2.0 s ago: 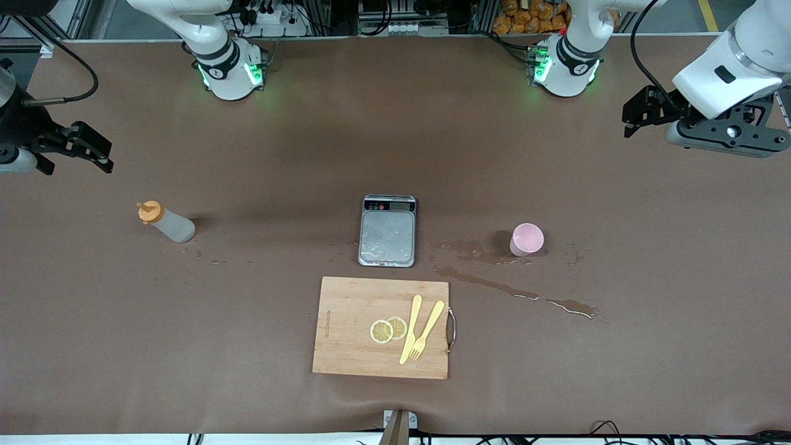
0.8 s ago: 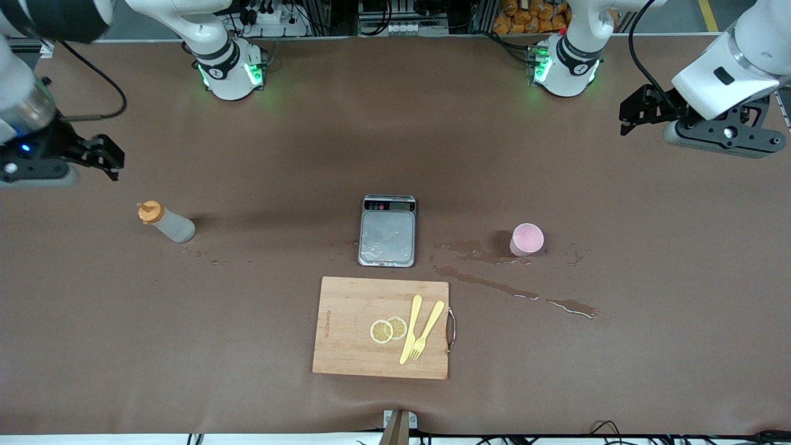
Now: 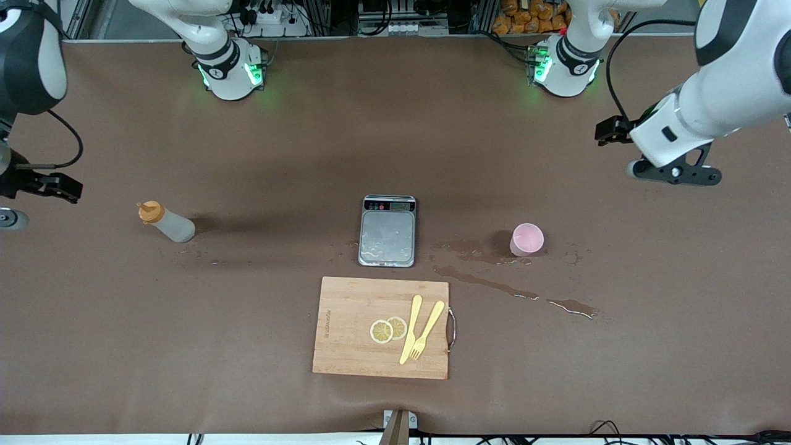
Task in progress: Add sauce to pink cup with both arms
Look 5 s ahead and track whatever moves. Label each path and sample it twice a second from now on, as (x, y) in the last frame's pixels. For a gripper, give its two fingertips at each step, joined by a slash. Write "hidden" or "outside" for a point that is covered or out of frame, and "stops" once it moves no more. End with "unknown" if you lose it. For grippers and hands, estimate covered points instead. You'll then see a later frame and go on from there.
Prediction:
pink cup: (526, 240) (526, 240) (526, 240) (526, 240) (526, 240) (526, 240) (526, 240) (526, 240) (525, 240) (538, 248) (550, 245)
robot's left gripper: (602, 141)/(650, 146) (585, 161)/(628, 165) (574, 183)/(614, 184) (559, 204)/(597, 204) (545, 226)/(580, 223) (531, 242)/(563, 234) (527, 244)/(558, 235) (524, 242)/(551, 234) (531, 238)/(536, 237) (547, 247)/(549, 246) (560, 242)/(562, 242)
robot's right gripper: (18, 194)/(75, 199) outside/(33, 196) (19, 184)/(40, 208) (61, 194)/(63, 220) (100, 201)/(96, 230) (122, 205)/(114, 236) (137, 201)/(131, 232) (147, 203)/(142, 234) (165, 212)/(161, 242) (169, 212)/(166, 242) (172, 216)/(171, 236)

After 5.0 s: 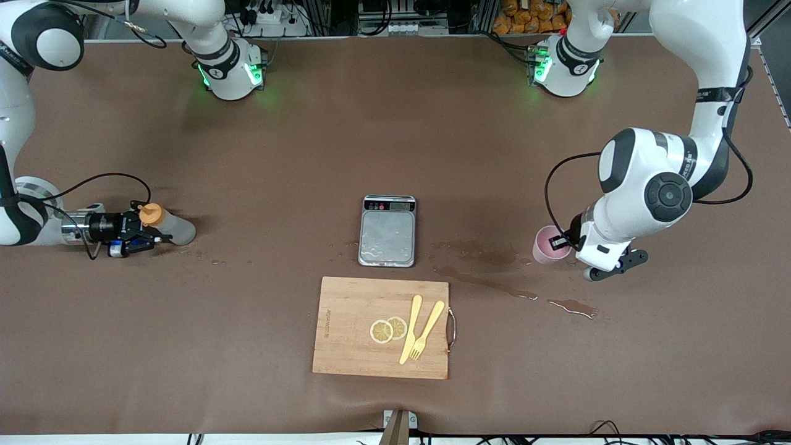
sauce bottle with orange cap: (169, 225) (173, 230) (171, 232) (170, 233) (168, 235) (173, 240) (179, 242) (194, 245) (217, 248) (239, 248) (262, 236)
pink cup: (550, 245) (530, 216) (482, 216) (434, 216) (388, 217) (384, 227) (381, 233) stops
robot's left gripper: (560, 242)/(561, 241) (541, 214)/(543, 213) (486, 190)/(488, 189) (417, 185)/(419, 184) (400, 211)/(401, 210) (395, 223)/(396, 223) (390, 228)/(393, 226) (383, 237)/(404, 224) (383, 235)/(412, 218) (424, 224)/(457, 207) (472, 221)/(509, 206)
robot's right gripper: (172, 216)/(171, 235) (176, 222)/(175, 239) (165, 225)/(165, 243) (170, 225)/(173, 245) (166, 225)/(171, 245) (173, 230)/(177, 251) (177, 231)/(182, 252) (195, 232)/(198, 254) (219, 235)/(221, 257) (242, 235)/(242, 254) (250, 229)/(251, 244)

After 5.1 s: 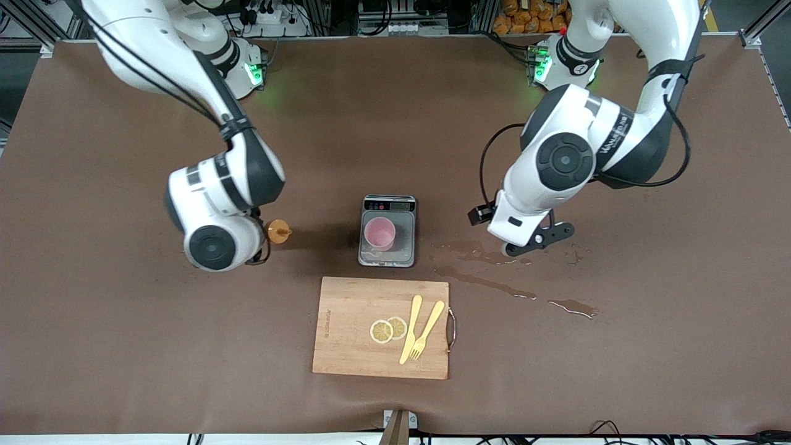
sauce bottle with orange cap: (268, 232) hidden (270, 204) (262, 212) (254, 220) (250, 224) (250, 225) (251, 225) (253, 228) (256, 230) (252, 241)
robot's left gripper: (482, 218)/(520, 205) (507, 212)/(547, 200) (534, 201)/(578, 193) (572, 185)/(621, 183) (605, 163)/(656, 169) (625, 154)/(677, 160) (639, 155)/(692, 160) (633, 153)/(686, 159) stops
robot's right gripper: (258, 222)/(258, 236) (272, 197)/(272, 211) (273, 192)/(274, 207) (266, 193)/(266, 208) (248, 211)/(249, 227) (245, 215)/(246, 231) (246, 215)/(248, 230) (247, 215)/(249, 230) (256, 217)/(258, 232) (264, 219)/(266, 234) (243, 232)/(245, 247)

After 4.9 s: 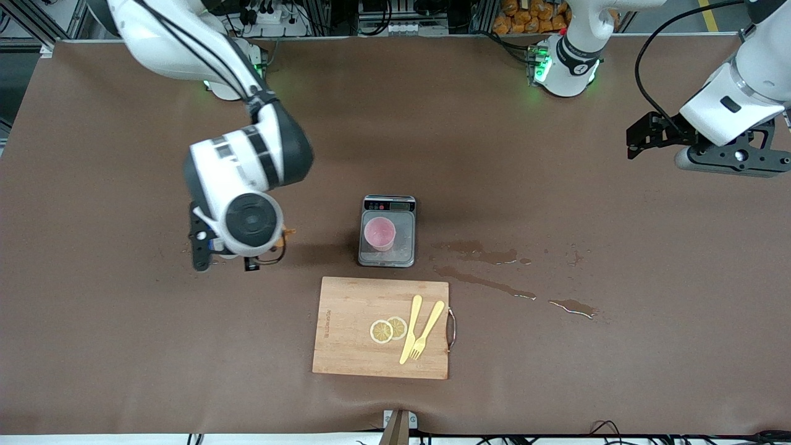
sauce bottle with orange cap: (255, 241) (213, 244) (182, 246) (169, 243) stops
robot's left gripper: (631, 155)/(684, 161) (633, 155)/(686, 160) (636, 156)/(689, 159) (637, 156)/(691, 158) (639, 156)/(692, 158) (638, 155)/(691, 158) (634, 150)/(688, 153) (626, 144)/(680, 148) (629, 141)/(683, 144) (628, 142)/(682, 145) (643, 150)/(696, 152)
robot's right gripper: (247, 230)/(249, 246) (203, 239)/(206, 254) (156, 239)/(160, 254) (150, 236)/(154, 249) (163, 236)/(167, 247) (164, 234)/(169, 249) (136, 238)/(143, 269) (97, 228)/(109, 259) (93, 192)/(122, 219) (65, 160)/(107, 175) (84, 153)/(128, 165)

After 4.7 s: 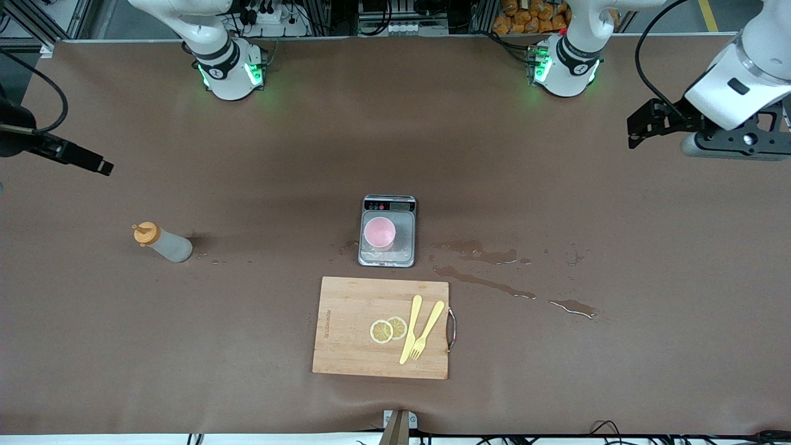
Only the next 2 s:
robot's right gripper: (68, 156)/(110, 170) (88, 156)/(134, 167) (59, 169)/(109, 174) stops

